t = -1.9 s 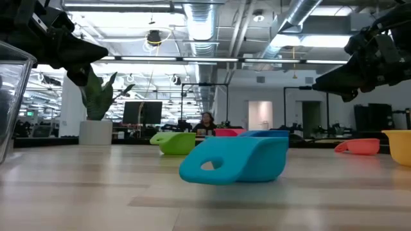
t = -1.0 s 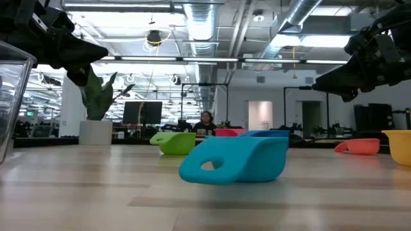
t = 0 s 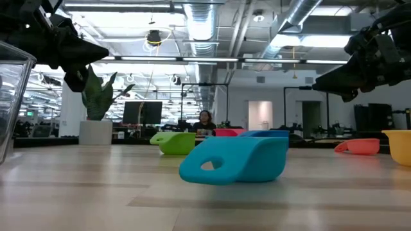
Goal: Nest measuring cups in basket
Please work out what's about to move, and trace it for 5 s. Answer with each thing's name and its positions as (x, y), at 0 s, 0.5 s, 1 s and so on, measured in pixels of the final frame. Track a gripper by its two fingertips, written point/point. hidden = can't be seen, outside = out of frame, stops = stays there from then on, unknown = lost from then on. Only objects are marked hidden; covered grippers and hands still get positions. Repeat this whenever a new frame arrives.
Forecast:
hot pink measuring cup: (229, 137) (229, 137) (229, 137) (229, 137) (229, 137) (229, 137) (229, 137) (221, 137) (201, 137) (180, 137) (172, 137)
robot's right gripper: (315, 85)/(312, 91) (313, 82)/(312, 92) (313, 27)/(309, 41) outside (228, 36)/(235, 41) (236, 106)/(244, 107) (250, 120)/(251, 120) (251, 119)/(251, 119) (250, 141)/(250, 141) (227, 136)/(227, 136) (204, 123)/(204, 124)

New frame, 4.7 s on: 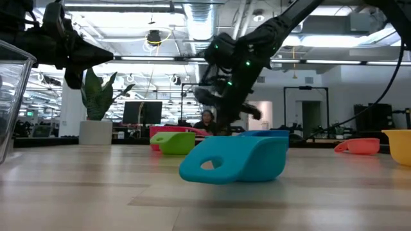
green measuring cup: (175, 142) (161, 142) (92, 142) (33, 142) stops
hot pink measuring cup: (172, 137) (163, 137) (122, 138) (107, 137) stops
robot's left gripper: (114, 58)/(114, 58) (114, 58)/(114, 58) (114, 60)/(114, 60) (114, 61)/(114, 61) (116, 70)/(116, 70) (116, 70)/(116, 70) (114, 74)/(114, 74) (125, 92)/(125, 92) (89, 116)/(85, 117) (105, 119)/(89, 121) (100, 138)/(82, 141)
robot's right gripper: (211, 131)/(212, 131) (200, 130)/(200, 130) (156, 120)/(156, 120) (224, 98)/(224, 98) (297, 51)/(298, 50) (298, 76)/(299, 77) (292, 75)/(293, 76) (292, 75)/(293, 76) (292, 76)/(294, 77) (294, 78)/(296, 79) (295, 80)/(297, 81)

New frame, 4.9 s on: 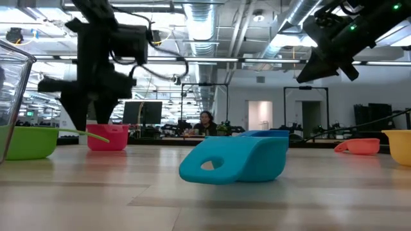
hot pink measuring cup: (107, 137) (100, 137) (99, 66) hidden hidden hidden hidden hidden hidden hidden hidden
robot's left gripper: (102, 133)/(83, 135) (81, 147)/(80, 147) (88, 66)/(88, 66) outside outside outside outside outside outside outside (138, 6)/(142, 6)
robot's right gripper: (295, 80)/(297, 81) (296, 80)/(297, 81) (296, 81)/(298, 82) (296, 81)/(298, 82) (296, 81)/(298, 82) (296, 81)/(298, 82) (298, 79)/(299, 80) (300, 77)/(301, 78) (299, 74)/(300, 76) (261, 17)/(262, 18) (236, 85)/(237, 85)

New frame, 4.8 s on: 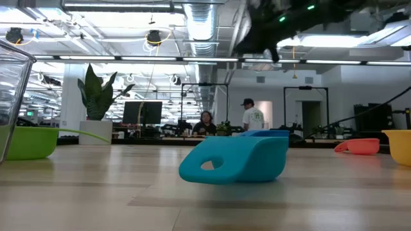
dark blue measuring cup: (265, 143) (265, 143) (265, 143) (246, 142) (228, 140) (213, 139) (213, 139) (213, 139) (221, 140) (211, 122) (148, 69)
robot's left gripper: outside (167, 25)/(167, 21) (150, 63)/(149, 62) (134, 50)/(132, 50) (144, 44)/(141, 44) (201, 69)/(194, 72) (207, 97)/(194, 104) (196, 119)/(182, 128) (207, 137)/(194, 145) (186, 127)/(186, 127) (158, 36)/(158, 36)
robot's right gripper: (232, 53)/(232, 53) (249, 108)/(250, 108) (270, 127)/(271, 127) (258, 142)/(258, 142) (257, 73)/(257, 74) outside outside outside outside outside outside

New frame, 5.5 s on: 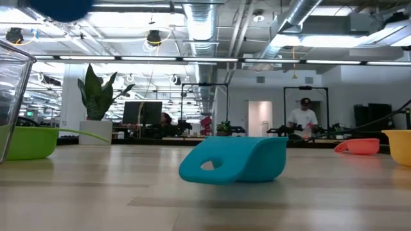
teal measuring cup: (236, 160) (236, 160) (236, 160) (236, 160) (236, 160) (236, 160) (236, 160) (236, 160) (212, 161) (91, 166) (50, 156)
yellow measuring cup: (403, 147) (403, 147) (403, 147) (403, 147) (403, 147) (403, 147) (403, 147) (403, 147) (372, 147) (234, 146) (243, 149)
robot's left gripper: outside outside outside outside outside outside outside outside outside outside (204, 26)/(204, 25)
robot's right gripper: outside outside outside outside outside outside/(272, 2) outside outside outside (335, 110)/(337, 112) outside

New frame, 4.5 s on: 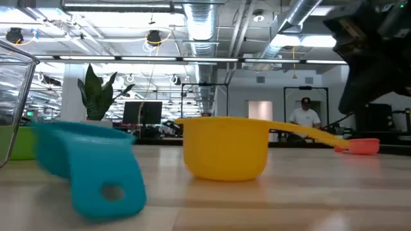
teal measuring cup: (91, 166) (50, 156) (49, 157) (49, 157) (49, 157) (54, 154) (58, 152) (56, 154) stops
yellow measuring cup: (234, 146) (243, 149) (245, 148) (245, 148) (245, 148) (238, 148) (232, 148) (237, 148) (241, 148) stops
robot's left gripper: outside (204, 26)/(204, 25) (244, 85)/(238, 84) (262, 102)/(258, 103) (237, 127)/(235, 128) (187, 144)/(182, 144) (163, 144)/(155, 142) (191, 136)/(180, 132) (189, 19)/(179, 12) (212, 39)/(202, 39) (214, 105)/(201, 109)
robot's right gripper: (335, 110)/(337, 112) outside outside outside outside outside outside outside outside (383, 21)/(381, 23) (392, 43)/(391, 45)

